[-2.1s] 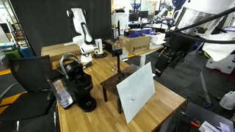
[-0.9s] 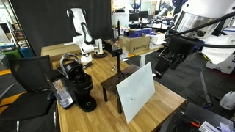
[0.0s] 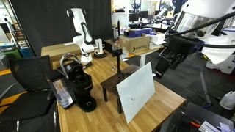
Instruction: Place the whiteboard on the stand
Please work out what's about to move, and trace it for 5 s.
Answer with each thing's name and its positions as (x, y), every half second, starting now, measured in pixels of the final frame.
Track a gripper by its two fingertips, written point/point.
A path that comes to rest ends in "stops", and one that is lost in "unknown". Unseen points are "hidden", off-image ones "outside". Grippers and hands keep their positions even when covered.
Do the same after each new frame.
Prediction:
gripper: (172, 69)/(159, 77) (172, 69)/(159, 77) (172, 69)/(159, 77) (172, 69)/(159, 77) (171, 65)/(157, 72) (172, 62)/(158, 66) (166, 59)/(155, 63) (155, 52)/(147, 57) (146, 52)/(144, 57) (144, 58)/(147, 63) (142, 62)/(147, 66)

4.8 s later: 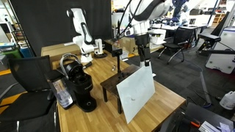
gripper: (142, 62)/(147, 66) (142, 62)/(147, 66) (137, 61)/(142, 65) (130, 58)/(137, 59) (133, 59)/(142, 59) (130, 62)/(139, 62) (130, 68)/(139, 68) (131, 74)/(140, 75) (131, 75)/(140, 76) (132, 75)/(141, 77) (133, 77)/(142, 79)

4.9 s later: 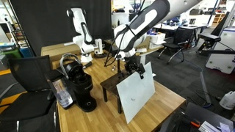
small whiteboard: (137, 91) (137, 91) (138, 91) (138, 92) (134, 92) (136, 87) (136, 78) (135, 70) (133, 66) (131, 62) (129, 60)
gripper: (132, 77)/(142, 79) (134, 78)/(141, 80) (136, 79)/(137, 80) (136, 80)/(136, 80) (132, 79)/(133, 79) (134, 73)/(135, 74) (136, 66)/(136, 66) (133, 54)/(133, 55) (130, 50)/(130, 50) (127, 46)/(128, 46) (126, 45)/(127, 45)

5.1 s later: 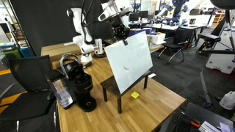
small whiteboard: (129, 60) (127, 59) (126, 60) (124, 61) (124, 62) (124, 62) (124, 63) (123, 63) (120, 64) stops
gripper: (126, 45)/(127, 45) (124, 44)/(125, 44) (123, 45)/(124, 45) (122, 47)/(122, 46) (122, 47)/(123, 47) (122, 47)/(123, 47) (120, 47)/(123, 47) (117, 46)/(124, 46) (114, 44)/(122, 44) (111, 42)/(119, 42) (106, 37)/(111, 40)

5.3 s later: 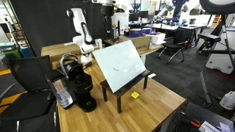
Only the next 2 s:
gripper: (106, 33)/(108, 36) (111, 32)/(110, 34) (122, 36)/(120, 39) (131, 48)/(130, 52) (136, 56)/(134, 61)

